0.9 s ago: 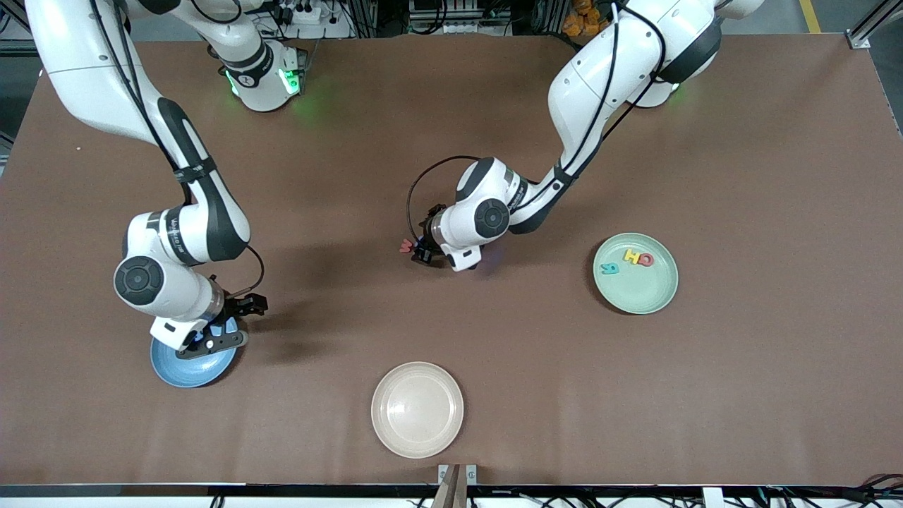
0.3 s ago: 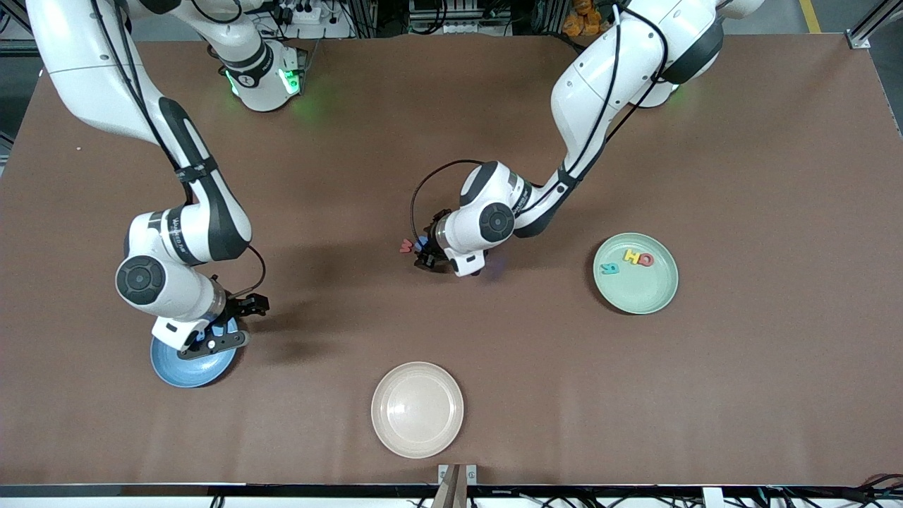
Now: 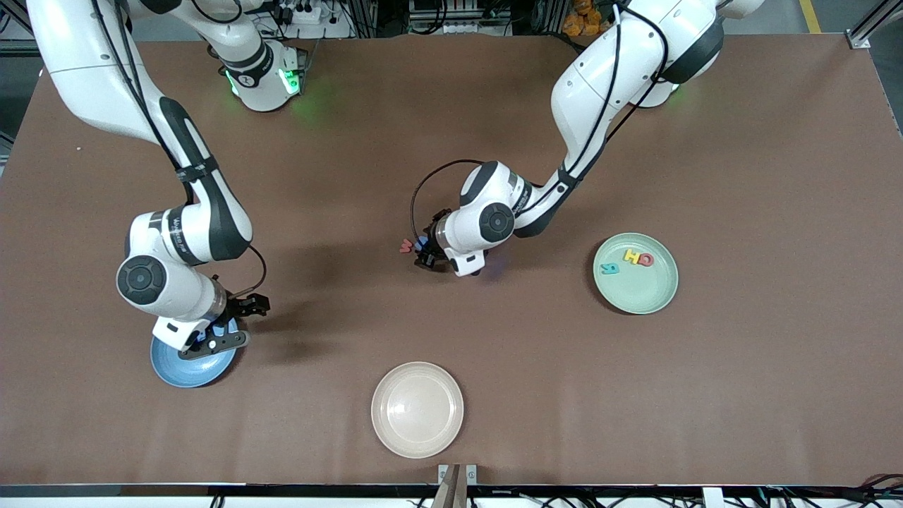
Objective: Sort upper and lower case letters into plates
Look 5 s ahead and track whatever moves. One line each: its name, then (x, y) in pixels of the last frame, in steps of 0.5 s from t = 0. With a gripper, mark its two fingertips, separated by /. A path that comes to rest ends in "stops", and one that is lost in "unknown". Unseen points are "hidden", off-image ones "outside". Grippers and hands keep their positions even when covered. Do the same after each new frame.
red letter w: (405, 247) (405, 247) (405, 247) (405, 247) (405, 247) (405, 247) (405, 247) (405, 247) (405, 247) (403, 249) (378, 270)
blue capital letter W: (420, 244) (423, 240) (424, 240) (437, 250) (475, 254) (525, 246) (583, 239) (614, 243) (617, 253) stops
robot's left gripper: (417, 254)/(425, 234) (418, 250)/(424, 234) (419, 251)/(424, 236) (431, 261)/(436, 246) (467, 264)/(475, 249) (518, 252)/(529, 240) (575, 244)/(588, 235) (603, 247)/(617, 240) (614, 252)/(627, 246) (608, 255)/(633, 245) (618, 265)/(651, 253)
robot's right gripper: (223, 322)/(262, 311) (224, 323)/(263, 312) (228, 322)/(266, 311) (243, 320)/(282, 313) (280, 310)/(318, 307) (370, 265)/(407, 268) (388, 245)/(423, 247) (385, 245)/(419, 250) (387, 244)/(421, 250) (401, 247)/(416, 250) (400, 256)/(409, 258)

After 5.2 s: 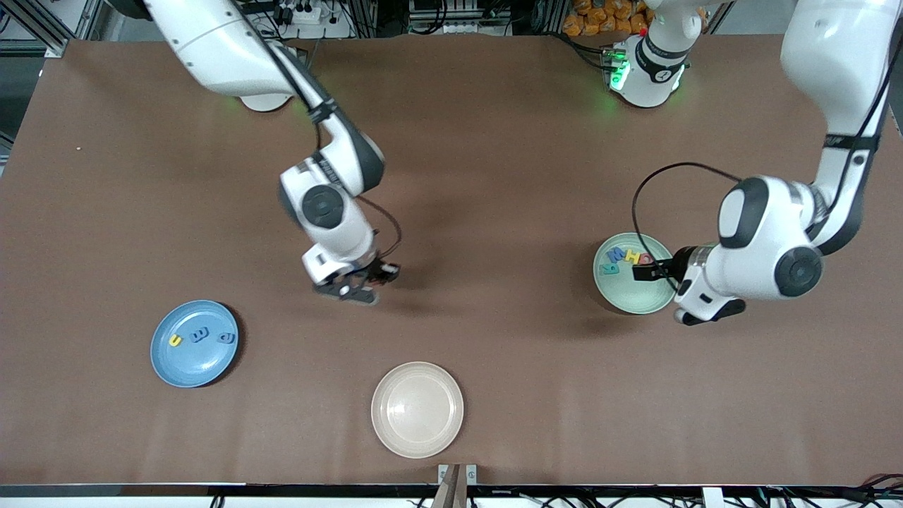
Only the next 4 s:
red letter w: (367, 281) (235, 327) (204, 345) stops
robot's left gripper: (636, 270)/(673, 260) (673, 230)/(725, 222) (692, 213)/(751, 212) (704, 208)/(764, 207) (728, 199)/(789, 198) (786, 202)/(846, 201) (785, 198)/(845, 197) (781, 183)/(841, 183) (777, 182)/(837, 182)
robot's right gripper: (369, 279)/(379, 281) (220, 326)/(232, 327) (181, 341)/(202, 342) (161, 303)/(205, 302) (148, 252)/(194, 248) (83, 217)/(139, 212) (40, 179)/(102, 175) stops

